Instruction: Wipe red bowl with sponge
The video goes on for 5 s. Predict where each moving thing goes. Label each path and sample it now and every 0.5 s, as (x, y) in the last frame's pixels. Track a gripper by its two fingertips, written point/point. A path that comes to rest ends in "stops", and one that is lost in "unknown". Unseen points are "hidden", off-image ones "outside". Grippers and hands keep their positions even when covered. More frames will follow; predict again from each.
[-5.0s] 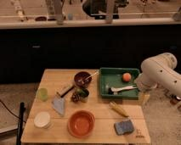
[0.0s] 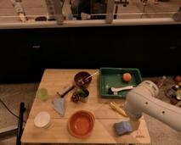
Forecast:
robot's right gripper: (135, 130)/(121, 109) (133, 133)/(120, 111) (131, 134)/(118, 113) (130, 135)/(118, 114) (129, 137)/(118, 116) (129, 137)/(119, 117) (130, 137)/(120, 116) (131, 137)/(121, 116) (131, 137)/(122, 116) (131, 137)/(122, 116) (131, 140)/(121, 119)

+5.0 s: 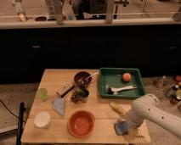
blue sponge: (124, 128) (123, 127) (122, 126) (121, 125) (120, 124) (119, 124) (118, 123) (117, 122) (116, 121) (114, 121) (113, 120)
robot's right gripper: (131, 140)/(121, 119) (130, 141)/(121, 121) (126, 136)/(123, 128) (124, 132)/(124, 131) (125, 132)/(123, 128) (126, 130)/(125, 128) (126, 128)/(125, 126) (126, 126)/(125, 124) (124, 124)/(123, 123) (120, 123)/(119, 121) (116, 121)/(115, 120)

